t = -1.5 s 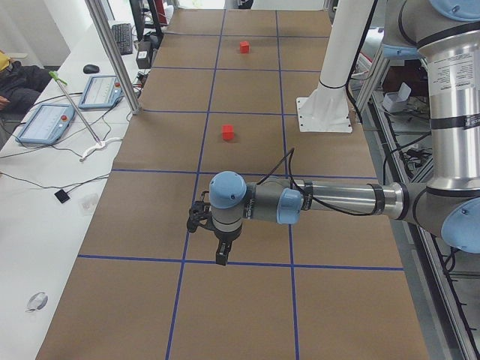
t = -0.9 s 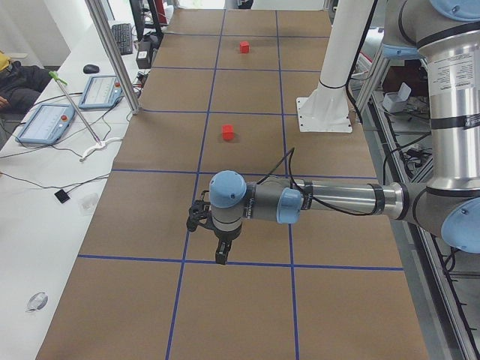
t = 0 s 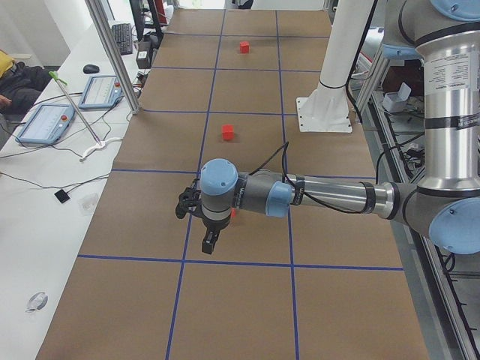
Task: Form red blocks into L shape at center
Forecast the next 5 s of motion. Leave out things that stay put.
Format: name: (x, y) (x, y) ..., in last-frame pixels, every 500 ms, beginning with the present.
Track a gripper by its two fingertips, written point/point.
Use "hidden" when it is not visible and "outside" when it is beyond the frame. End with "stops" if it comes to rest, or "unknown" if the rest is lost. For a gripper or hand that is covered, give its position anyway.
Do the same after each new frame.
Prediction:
red block: (245, 47) (245, 47) (245, 47) (245, 47) (245, 47) (245, 47) (243, 49) (237, 55) (232, 61) (234, 74) (239, 90)
robot's right gripper: (233, 5)/outside (233, 18)/(230, 11) (234, 34)/(232, 27) (240, 42)/(238, 36) (243, 46)/(241, 40) (245, 48)/(242, 43) (246, 49)/(244, 45) (242, 49)/(240, 46) (230, 57)/(230, 52) (234, 81)/(235, 76) (240, 101)/(241, 95)

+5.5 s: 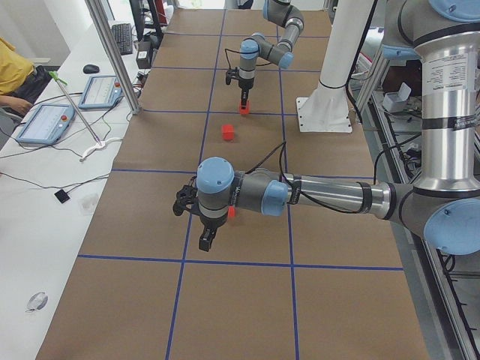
robot's left gripper: (208, 246)/(218, 222) (209, 247)/(219, 223) (210, 248)/(220, 223) (209, 247)/(219, 222) (189, 226)/(203, 204) (172, 191)/(188, 172) (194, 159)/(205, 143) (219, 145)/(225, 129) (231, 136)/(234, 123) stops
robot's right gripper: (243, 109)/(244, 103) (246, 112)/(247, 106) (247, 113)/(248, 106) (246, 110)/(247, 100) (230, 81)/(232, 72) (217, 48)/(217, 40) (218, 25)/(217, 18) (223, 17)/(222, 10) stops

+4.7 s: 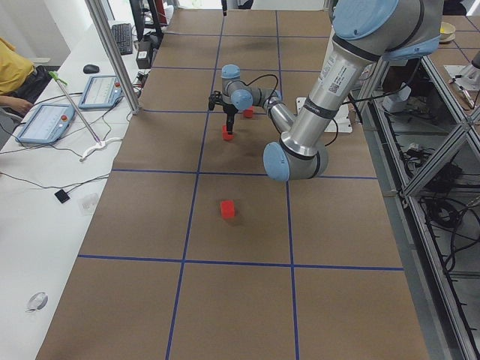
red block: (227, 132) (227, 132) (227, 132) (227, 129) (228, 121) (229, 113) (233, 110) (236, 110) stops
robot's left gripper: (229, 135)/(232, 123) (226, 135)/(229, 123) (226, 138)/(228, 126) (226, 138)/(228, 129) (226, 134)/(228, 127) (227, 120)/(229, 113) (233, 112)/(234, 105) (236, 113)/(237, 106) stops

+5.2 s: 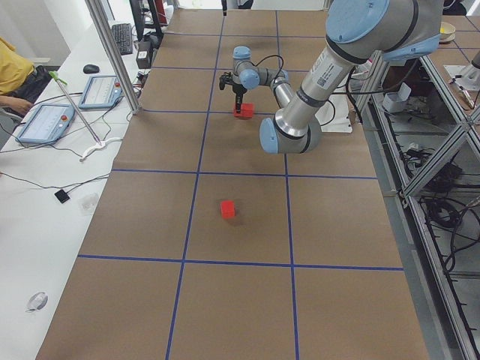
robot's left gripper: (238, 113)/(239, 107) (238, 114)/(239, 107) (238, 114)/(239, 108) (238, 114)/(240, 108) (238, 114)/(240, 108) (238, 114)/(240, 108) (239, 114)/(240, 107) (239, 115)/(240, 106) (238, 112)/(240, 102) (230, 112)/(235, 101) (220, 145)/(231, 133)

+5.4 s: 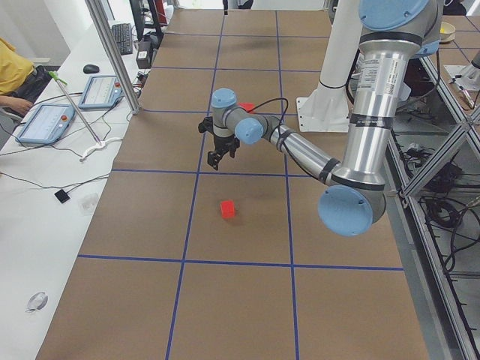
red block: (227, 209) (227, 209) (227, 209) (227, 209) (227, 209) (227, 207) (224, 195) (221, 183) (219, 160) (218, 127) (228, 114)
robot's left gripper: (216, 171)/(232, 160) (215, 187)/(235, 180) (216, 197)/(238, 193) (215, 209)/(236, 205) (215, 210)/(236, 205) (216, 212)/(236, 207) (219, 213)/(235, 209) (221, 199)/(233, 196) (208, 160)/(219, 157) (213, 124)/(224, 122) (223, 115)/(233, 114)

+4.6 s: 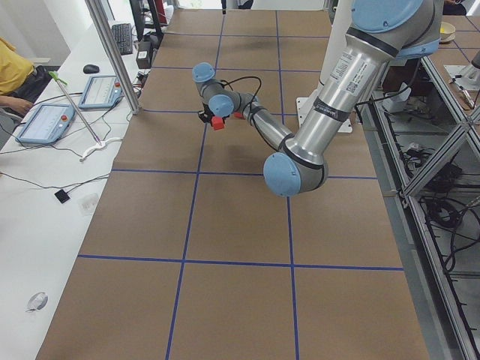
red block: (217, 122) (229, 113) (233, 112) (236, 112) (239, 111) (239, 112) (239, 113) stops
robot's left gripper: (215, 121)/(225, 119) (225, 115)/(235, 115) (234, 114)/(244, 114) (235, 112)/(244, 112) (235, 113)/(244, 113) (235, 115)/(244, 114) stops

